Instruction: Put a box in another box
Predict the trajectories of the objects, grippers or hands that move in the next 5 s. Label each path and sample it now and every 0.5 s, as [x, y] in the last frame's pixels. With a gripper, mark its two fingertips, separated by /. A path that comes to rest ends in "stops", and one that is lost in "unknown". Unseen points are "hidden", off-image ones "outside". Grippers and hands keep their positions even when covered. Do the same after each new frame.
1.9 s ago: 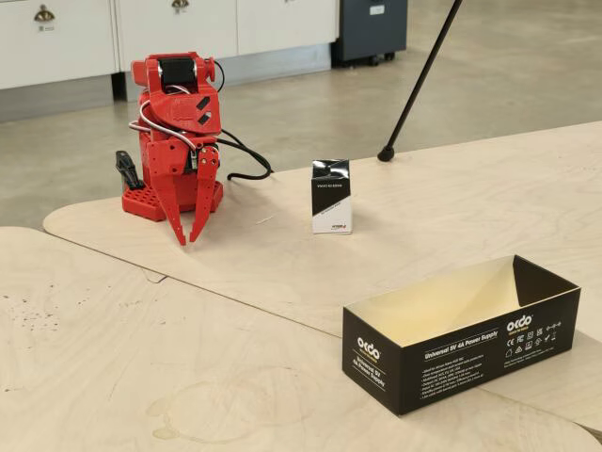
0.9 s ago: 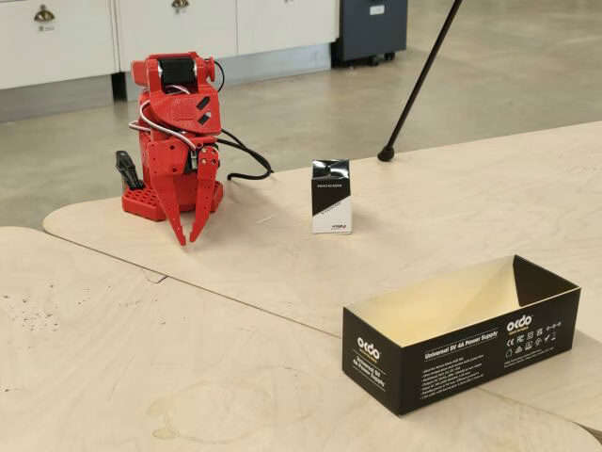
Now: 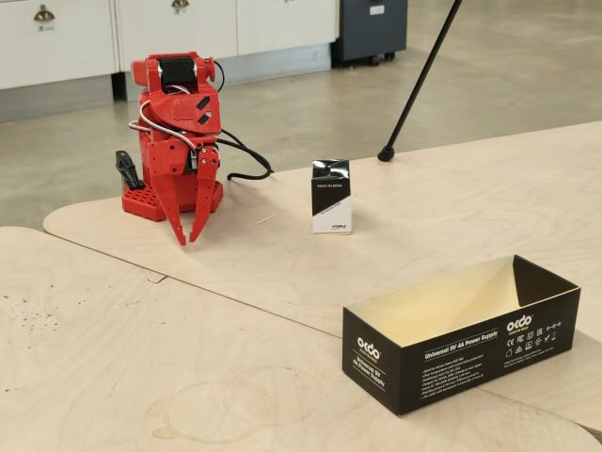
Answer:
red robot gripper: [183, 245]/[192, 241] [183, 245]/[192, 241] [184, 245]/[192, 241] [185, 246]/[193, 242] [146, 239]/[169, 236] [161, 178]/[208, 171] [209, 132]/[277, 120] [244, 158]/[320, 146] [273, 172]/[349, 161] [289, 184]/[364, 175] [294, 193]/[353, 191]

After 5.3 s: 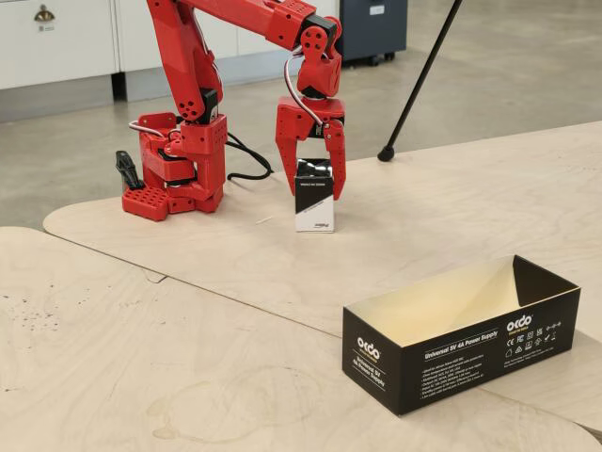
small black and white box: [314, 195] [322, 180] [370, 174] [427, 170] [469, 209] [495, 264] [493, 287] stops
red robot gripper: [294, 197]/[336, 200] [299, 177]/[343, 183] [340, 169]/[388, 173] [394, 169]/[439, 164] [436, 210]/[483, 201] [457, 236]/[509, 207] [427, 209]/[495, 166] [337, 166]/[395, 142] [267, 211]/[285, 205] [249, 229]/[257, 225] [242, 234]/[248, 229]

